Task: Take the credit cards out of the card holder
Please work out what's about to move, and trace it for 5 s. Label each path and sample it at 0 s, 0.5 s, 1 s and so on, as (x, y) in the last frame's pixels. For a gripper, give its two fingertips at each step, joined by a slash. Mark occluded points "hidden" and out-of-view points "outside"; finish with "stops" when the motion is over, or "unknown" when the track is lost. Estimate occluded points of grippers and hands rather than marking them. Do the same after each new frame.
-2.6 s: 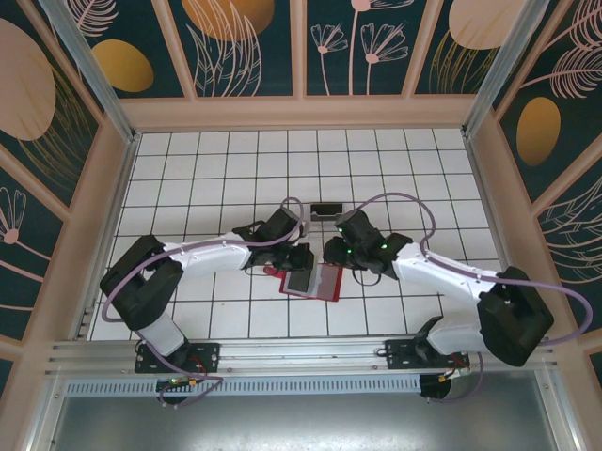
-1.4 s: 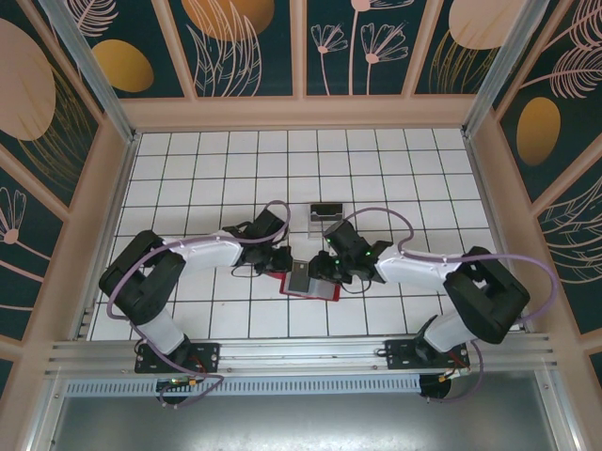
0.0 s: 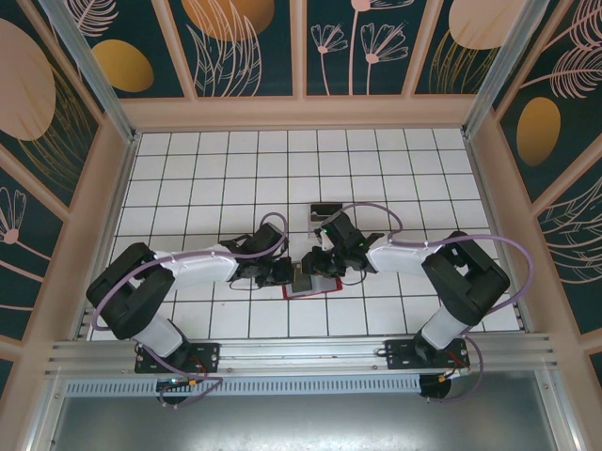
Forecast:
robot's right gripper: (303, 269)/(309, 271) (307, 269)/(314, 271) (312, 271)/(314, 271) (314, 272)/(315, 273) (313, 273)/(315, 274) (311, 273)/(314, 274) (312, 273)/(313, 274) (311, 274)/(312, 274) (314, 274)/(314, 274) (319, 276)/(320, 276) (314, 276)/(320, 278)

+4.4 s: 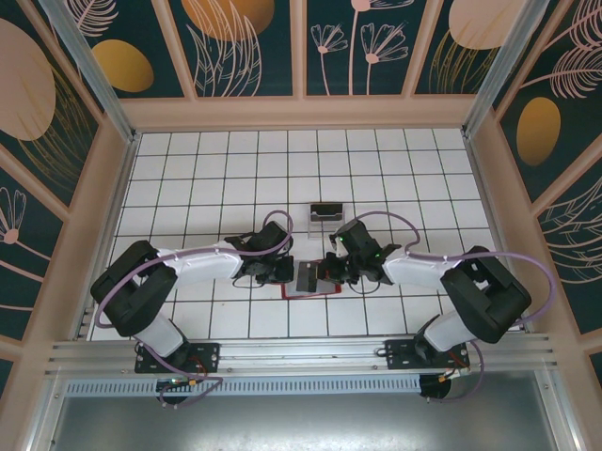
black credit card: (307, 277) (307, 277) (307, 277) (307, 277) (307, 277) (309, 275) (314, 273) (318, 270) (322, 236) (325, 214) (326, 209)
robot's left gripper: (288, 276)/(290, 276) (282, 278)/(285, 277) (282, 278)/(286, 278) (292, 271)/(295, 271) (292, 275)/(297, 275) (293, 275)/(296, 275) (296, 274)/(299, 274) (286, 274)/(289, 275) (276, 274)/(280, 274) (279, 275)/(282, 274) (279, 267)/(283, 266)
robot's right gripper: (318, 275)/(318, 275) (315, 275)/(320, 277) (314, 275)/(321, 277) (317, 274)/(324, 277) (316, 275)/(323, 277) (312, 275)/(319, 277) (312, 275)/(314, 276) (320, 269)/(320, 269) (326, 219)/(326, 219) (329, 206)/(330, 205) (331, 202)/(331, 202)

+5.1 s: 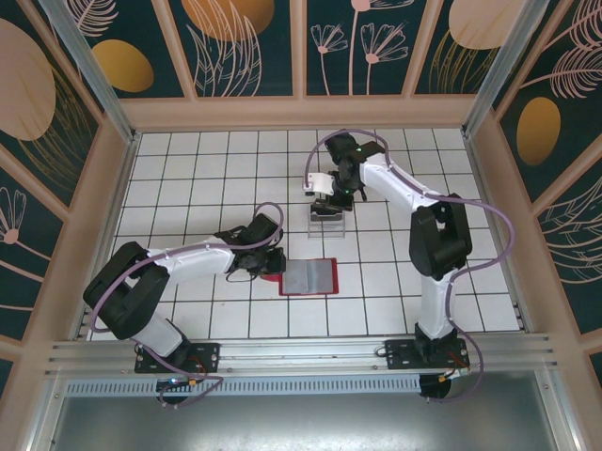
robot's left gripper: (278, 267)/(282, 266) (278, 266)/(281, 266) (278, 264)/(282, 264) (278, 260)/(282, 259) (256, 252)/(260, 251) (248, 246)/(253, 245) stops
robot's right gripper: (331, 204)/(331, 203) (329, 213)/(330, 209) (331, 199)/(332, 191) (312, 205)/(318, 197) (291, 249)/(299, 247) (283, 276)/(297, 273) (288, 277)/(298, 275) (292, 276)/(293, 276) (287, 279)/(300, 277) (290, 277)/(292, 277) (287, 276)/(288, 276)

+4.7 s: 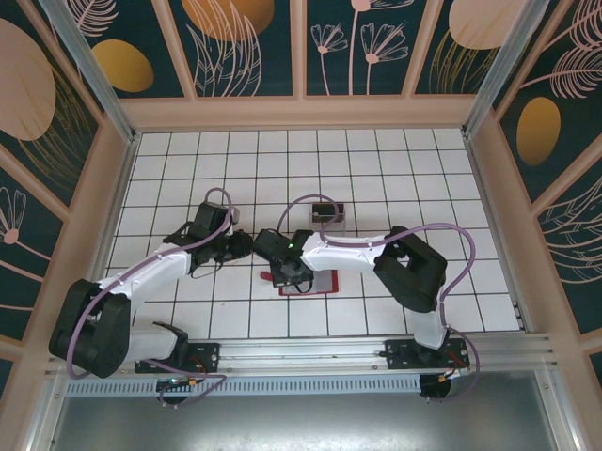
robot's left gripper: (247, 247)/(252, 246) (257, 254)/(261, 253) (277, 271)/(281, 271) (295, 272)/(299, 272) (307, 270)/(311, 270) (287, 263)/(290, 263) (275, 276)/(279, 275) (275, 276)/(280, 275) (276, 276)/(280, 276) (275, 276)/(280, 275) (278, 269)/(282, 269)
robot's right gripper: (290, 277)/(290, 277) (286, 274)/(288, 274) (293, 274)/(297, 274) (307, 266)/(317, 267) (327, 259)/(337, 262) (309, 266)/(315, 267) (299, 268)/(302, 269) (300, 272)/(302, 273) (301, 273)/(305, 274) (304, 272)/(309, 273) (304, 274)/(309, 275)

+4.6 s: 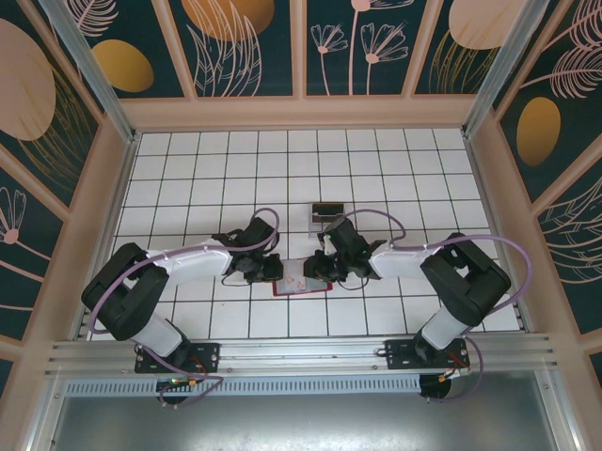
pale pink credit card: (294, 275) (295, 275) (296, 275) (296, 275) (298, 274) (299, 274) (316, 265) (322, 231) (324, 222) stops
robot's left gripper: (275, 275)/(279, 275) (282, 268)/(286, 267) (284, 273)/(287, 273) (287, 273)/(290, 273) (287, 272)/(290, 272) (287, 272)/(289, 272) (278, 271)/(281, 271) (276, 267)/(279, 267) stops
robot's right gripper: (304, 273)/(309, 274) (304, 274)/(309, 275) (304, 273)/(309, 275) (302, 274)/(305, 275) (303, 273)/(305, 273) (306, 272)/(307, 273) (318, 267)/(319, 267) (328, 228)/(328, 228) (329, 215)/(329, 215) (330, 213)/(330, 213) (330, 222)/(330, 222)

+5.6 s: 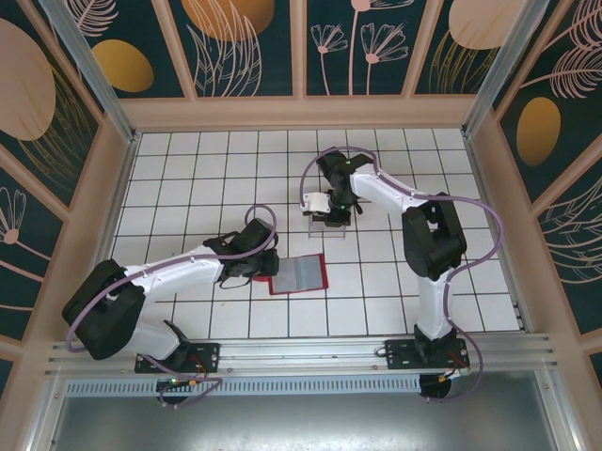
robot's left gripper: (271, 265)/(275, 265) (269, 265)/(273, 265) (265, 260)/(269, 260) (253, 250)/(257, 249) (237, 241)/(242, 240) (233, 237)/(238, 236) (233, 236)/(238, 235) (237, 240)/(242, 238) (262, 255)/(265, 254) (273, 271)/(276, 270) (282, 269)/(285, 268)
robot's right gripper: (331, 224)/(331, 221) (330, 217)/(330, 211) (327, 202)/(329, 194) (305, 214)/(310, 212) (282, 255)/(290, 252) (272, 271)/(286, 267) (276, 275)/(292, 269) (282, 272)/(285, 271) (286, 268)/(288, 268) (285, 270)/(289, 270) (288, 263)/(298, 263)

